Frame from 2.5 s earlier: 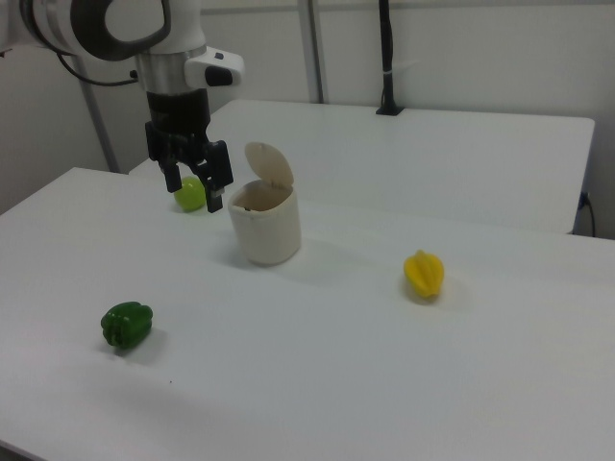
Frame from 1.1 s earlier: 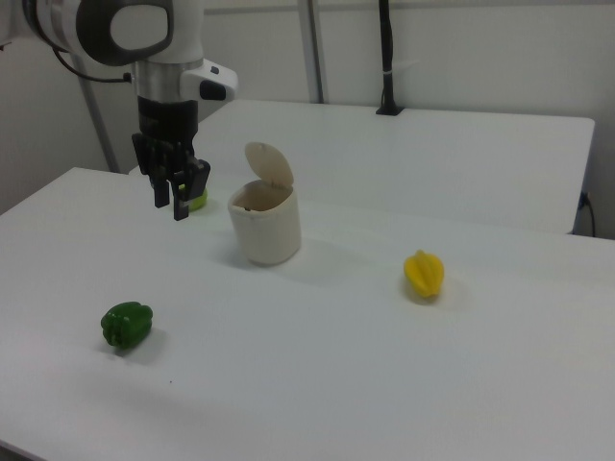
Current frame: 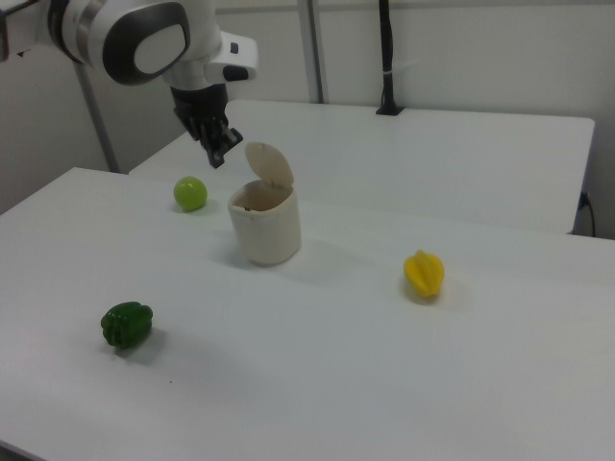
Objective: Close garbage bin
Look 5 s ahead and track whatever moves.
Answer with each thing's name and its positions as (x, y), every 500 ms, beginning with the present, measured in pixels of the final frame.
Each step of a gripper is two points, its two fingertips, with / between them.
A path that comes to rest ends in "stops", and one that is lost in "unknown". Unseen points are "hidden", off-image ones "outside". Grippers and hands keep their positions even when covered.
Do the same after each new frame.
gripper: (218, 164)/(218, 164) (247, 136)/(246, 135) (249, 107)/(248, 106) (260, 102)/(260, 102) (261, 116)/(261, 116) (265, 120)/(264, 120) (273, 122)/(273, 121) (277, 130)/(277, 130) (277, 131)/(276, 131) (273, 144)/(273, 144) (265, 160)/(265, 160)

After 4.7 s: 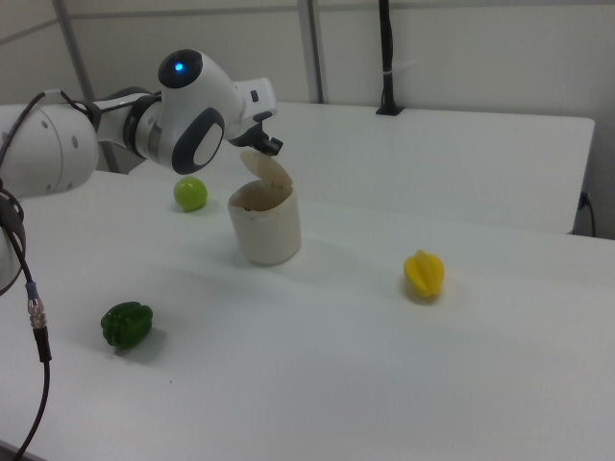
white garbage bin lid: (266, 169) (264, 179) (263, 188) (261, 196) stops
gripper: (270, 152)/(270, 152) (260, 167)/(260, 167) (255, 187)/(254, 187) (252, 201)/(251, 201) (252, 203)/(251, 203) (252, 203)/(252, 203) (249, 189)/(248, 189) (225, 186)/(224, 186) (195, 185)/(193, 183) (201, 192)/(175, 178) (206, 200)/(168, 178)

